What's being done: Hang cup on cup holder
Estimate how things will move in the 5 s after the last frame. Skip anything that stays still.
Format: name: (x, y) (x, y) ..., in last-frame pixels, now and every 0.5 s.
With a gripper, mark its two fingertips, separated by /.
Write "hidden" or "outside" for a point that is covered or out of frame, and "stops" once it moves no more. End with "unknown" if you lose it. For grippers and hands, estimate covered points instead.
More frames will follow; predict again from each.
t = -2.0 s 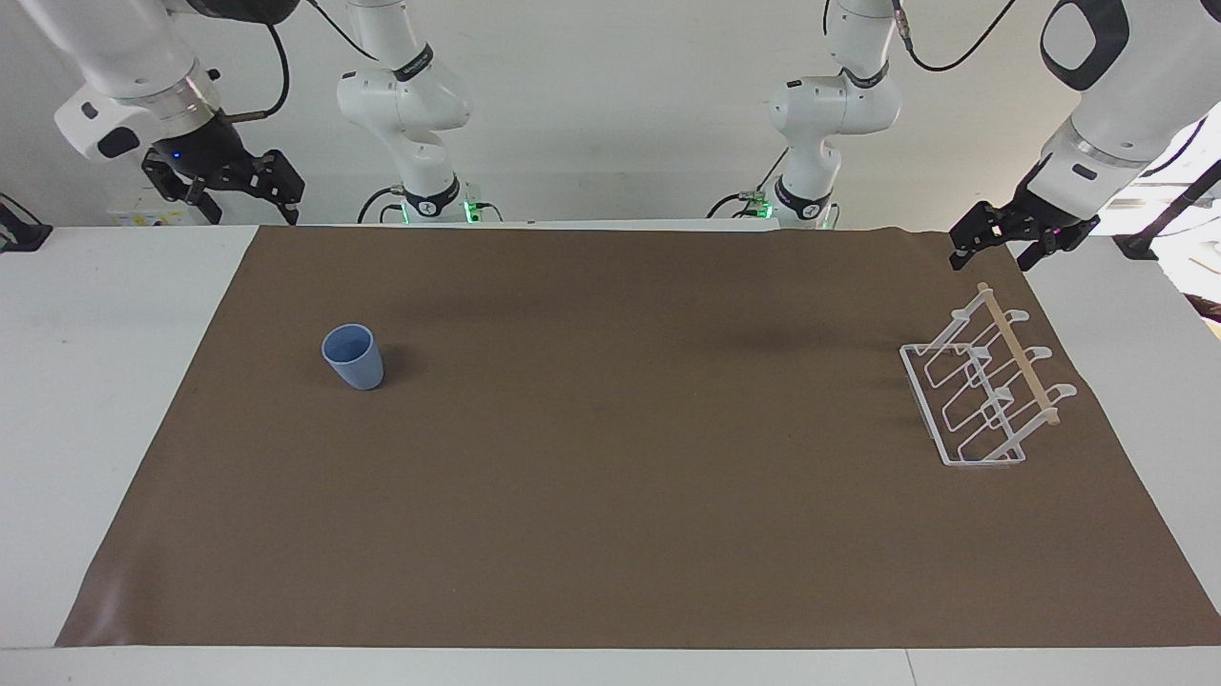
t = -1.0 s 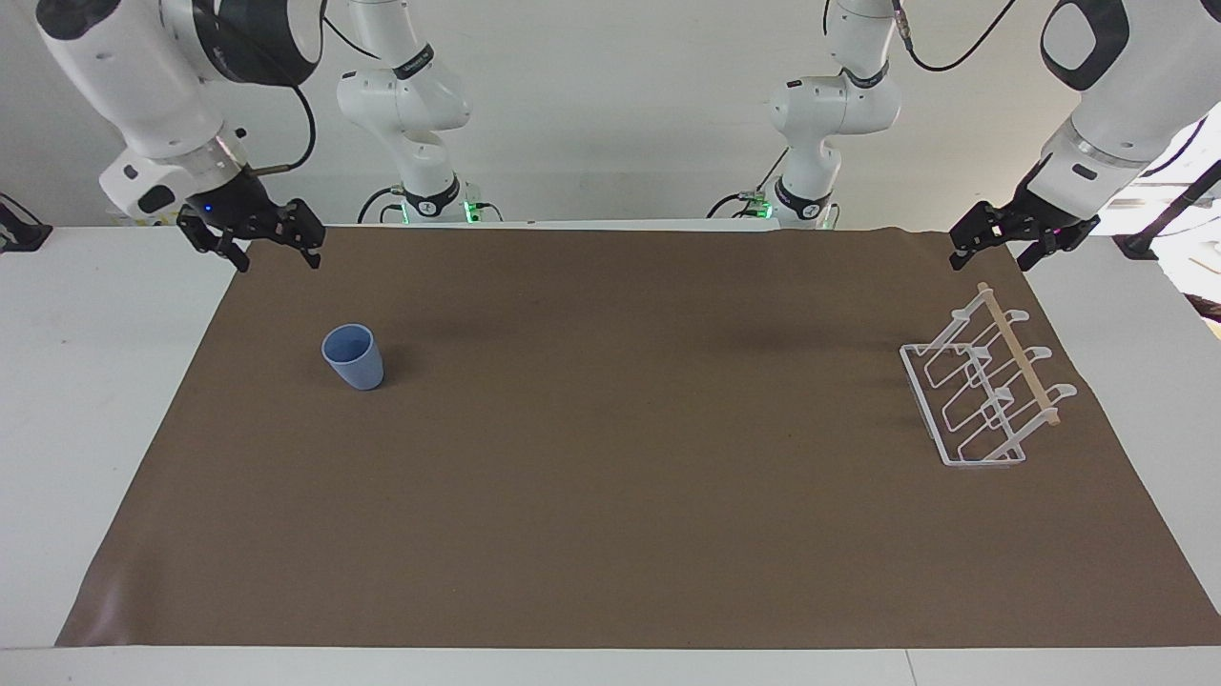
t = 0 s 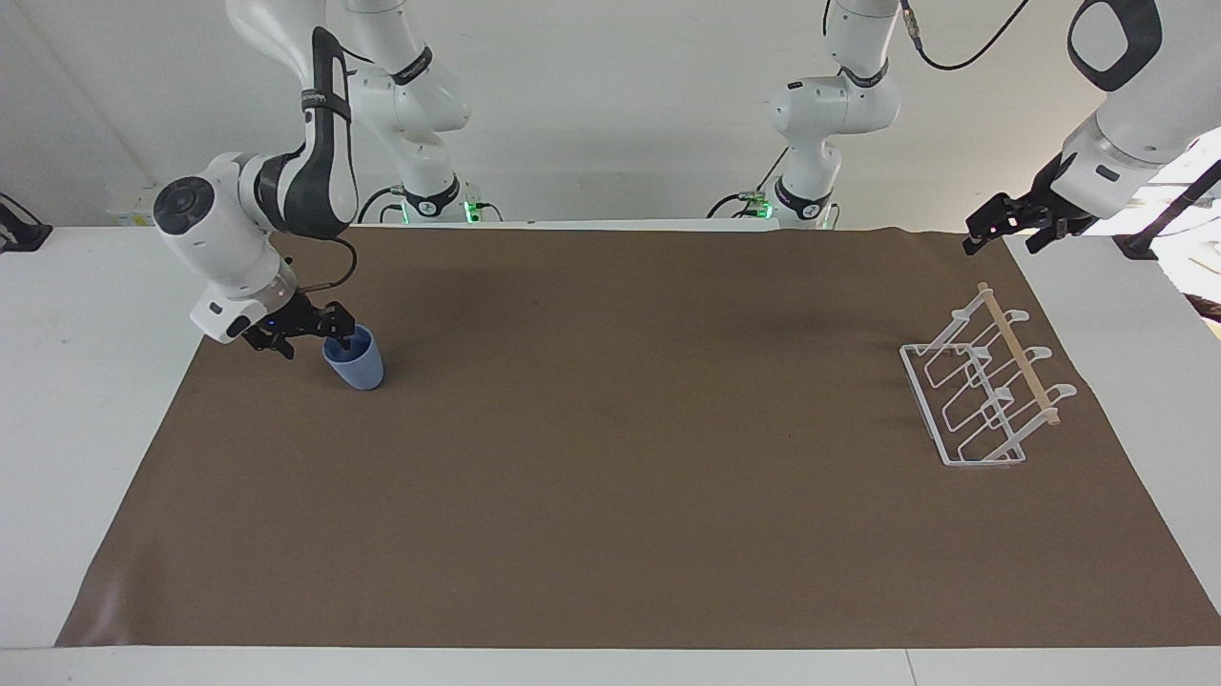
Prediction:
blue plastic cup: (353, 356) (353, 356) (391, 334) (511, 295) (639, 249) (719, 231) (725, 228) (726, 228) (725, 229) (727, 235) (779, 249)
robot's left gripper: (973, 248)/(1032, 246) (943, 246)/(1005, 248) (899, 246)/(962, 246) (822, 243)/(859, 215) (754, 239)/(757, 193) (734, 236)/(720, 184) (710, 241)/(705, 192) (716, 252)/(710, 203) (713, 252)/(707, 212) (708, 251)/(703, 211) (767, 271)/(763, 232)
robot's right gripper: (295, 355)/(347, 346) (323, 358)/(344, 354) (364, 344)/(366, 343) (487, 310)/(489, 309) (628, 261)/(629, 259) (700, 245)/(701, 243) (705, 243)/(706, 241) (705, 243)/(706, 241) (703, 244)/(705, 242) (691, 258)/(705, 243) (614, 309)/(641, 279)

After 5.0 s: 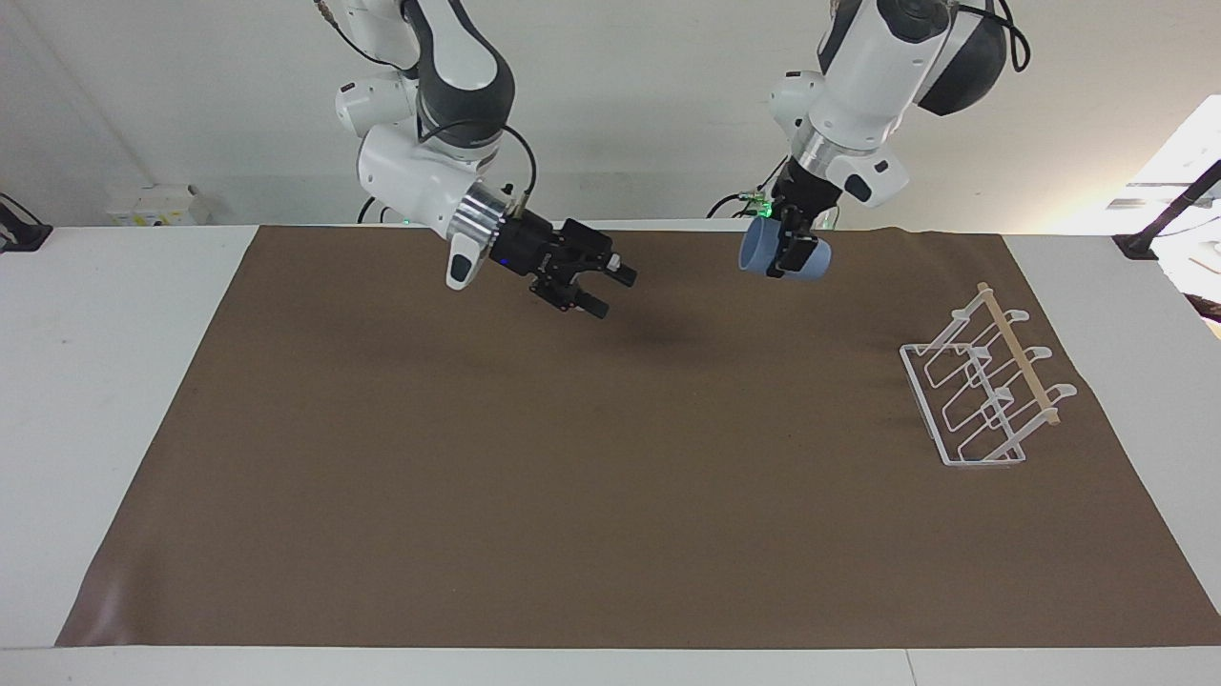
blue plastic cup: (784, 250) (926, 292) (1023, 337) (1048, 359) (1038, 365) (1015, 378) (984, 403) stops
robot's left gripper: (773, 272)/(769, 233) (917, 317)/(915, 274) (1007, 367)/(1013, 316) (1038, 396)/(1034, 345) (1044, 396)/(1027, 350) (1023, 407)/(1007, 363) (1017, 426)/(996, 376) (1001, 415)/(980, 361) (964, 376)/(972, 318) (950, 320)/(994, 276) (969, 273)/(1030, 260)
robot's right gripper: (609, 311)/(635, 281) (474, 344)/(515, 318) (316, 338)/(377, 327) (228, 239)/(300, 233) (228, 232)/(301, 227) (237, 233)/(309, 230) (233, 230)/(305, 228) (225, 227)/(296, 226) stops

